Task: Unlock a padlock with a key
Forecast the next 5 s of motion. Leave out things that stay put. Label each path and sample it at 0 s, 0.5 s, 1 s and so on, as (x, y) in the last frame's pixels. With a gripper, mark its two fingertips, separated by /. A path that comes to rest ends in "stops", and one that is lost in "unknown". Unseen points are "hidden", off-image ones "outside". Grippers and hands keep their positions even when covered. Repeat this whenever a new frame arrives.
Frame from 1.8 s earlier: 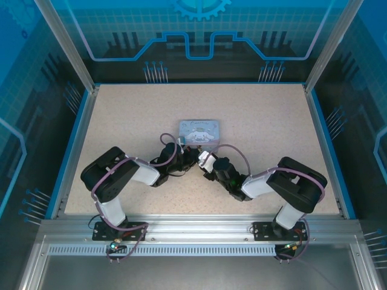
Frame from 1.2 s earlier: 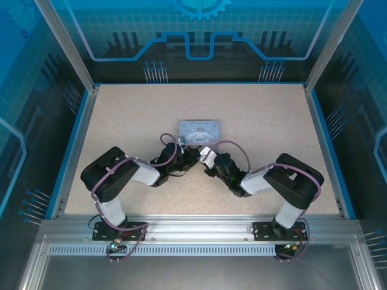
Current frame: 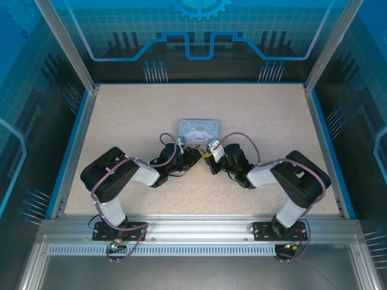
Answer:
small teal padlock: (199, 150) (199, 151) (200, 152) (196, 154) hidden hidden hidden (190, 153) (192, 154) (193, 154) hidden
small keys on a ring: (204, 155) (205, 157) (206, 159) (203, 161) (196, 163) hidden (193, 162) (193, 161) (193, 162) (193, 162) hidden
robot's left gripper: (201, 151)/(202, 151) (203, 151)/(203, 151) (202, 154)/(203, 154) (200, 155)/(201, 155) (189, 156)/(190, 156) (185, 156)/(191, 155) (174, 148)/(187, 144) (157, 120)/(169, 115) (170, 121)/(182, 115) (177, 136)/(189, 131) (171, 124)/(184, 119)
robot's right gripper: (206, 153)/(207, 153) (207, 154)/(208, 154) (212, 153)/(219, 149) (217, 155)/(226, 152) (210, 133)/(221, 131) (207, 136)/(219, 134) (208, 131)/(220, 128) (213, 131)/(228, 127) (205, 146)/(222, 145) (201, 129)/(217, 130) (217, 141)/(230, 142)

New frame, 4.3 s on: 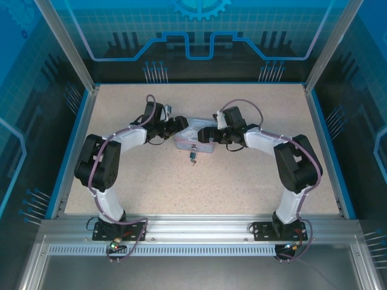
small teal padlock: (193, 154) hidden hidden hidden hidden hidden hidden (207, 150) stops
small keys on a ring: (193, 162) hidden hidden (201, 161) (201, 161) (201, 160) (204, 159) stops
robot's left gripper: (176, 129)/(187, 123) (172, 135)/(184, 130) (180, 123)/(192, 119) (182, 125)/(194, 121) (183, 124)/(195, 120) (183, 124)/(195, 120) (183, 124)/(195, 120) (183, 124)/(195, 120) (183, 124)/(195, 120) (184, 124)/(195, 120) (185, 128)/(197, 124)
robot's right gripper: (200, 135)/(216, 136) (213, 131)/(230, 132) (206, 155)/(219, 157) (199, 149)/(210, 151) (201, 149)/(209, 151) (204, 150)/(208, 151) (205, 149)/(208, 150) (206, 150)/(212, 151) (211, 151)/(217, 151) (210, 149)/(214, 150) (209, 147)/(211, 148)

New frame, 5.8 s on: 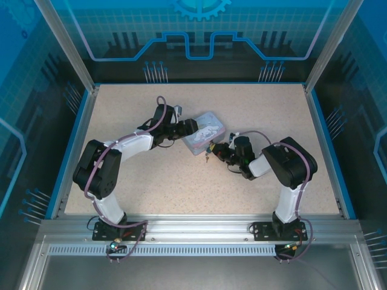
small teal padlock: (209, 149) (216, 145) (224, 147) (242, 131) (232, 160) (228, 167) (225, 172) (223, 176) stops
small keys on a ring: (207, 158) (211, 152) (217, 152) (239, 138) (231, 168) (230, 173) (229, 177) (228, 181) stops
robot's left gripper: (185, 128)/(196, 125) (186, 130)/(198, 126) (189, 128)/(202, 126) (178, 117)/(193, 116) (158, 120)/(175, 120) (157, 121)/(174, 120) (150, 120)/(169, 119) (115, 129)/(137, 123) (114, 143)/(135, 140) (125, 138)/(145, 137) (125, 132)/(145, 132)
robot's right gripper: (214, 146)/(214, 147) (221, 143)/(221, 143) (228, 145)/(228, 145) (247, 128)/(247, 128) (235, 158)/(236, 158) (225, 174)/(226, 175) (234, 161)/(241, 163) (270, 137)/(291, 144) (267, 142)/(288, 146) (255, 136)/(276, 136) (254, 134)/(275, 133)

